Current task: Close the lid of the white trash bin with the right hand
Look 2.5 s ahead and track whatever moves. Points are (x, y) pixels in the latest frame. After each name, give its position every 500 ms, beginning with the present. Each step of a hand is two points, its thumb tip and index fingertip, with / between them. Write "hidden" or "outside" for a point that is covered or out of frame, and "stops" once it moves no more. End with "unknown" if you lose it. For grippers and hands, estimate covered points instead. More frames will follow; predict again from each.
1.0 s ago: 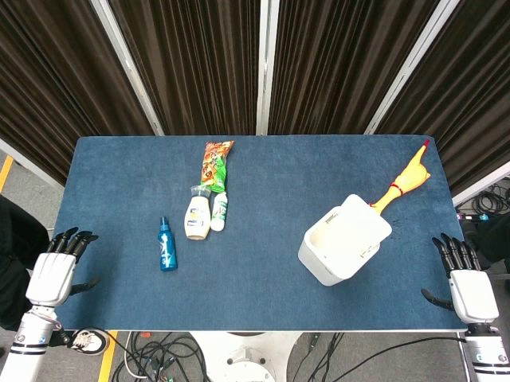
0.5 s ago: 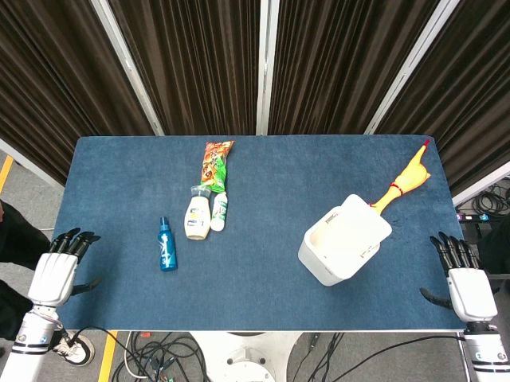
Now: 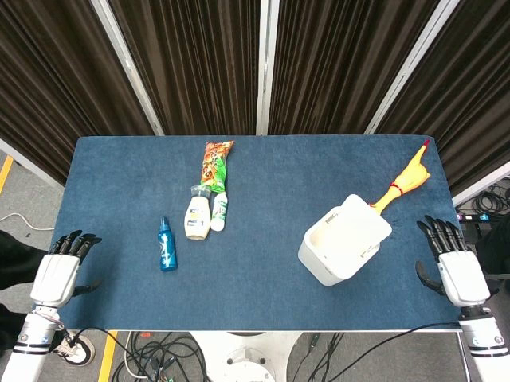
white trash bin lid: (365, 221) (363, 222) (357, 225) (347, 233) (342, 239) (341, 240)
right robot hand: (418, 262)/(418, 222) (398, 252)/(377, 214) (377, 266)/(350, 231) (365, 275)/(335, 242) (361, 278)/(331, 248) (360, 277)/(330, 248)

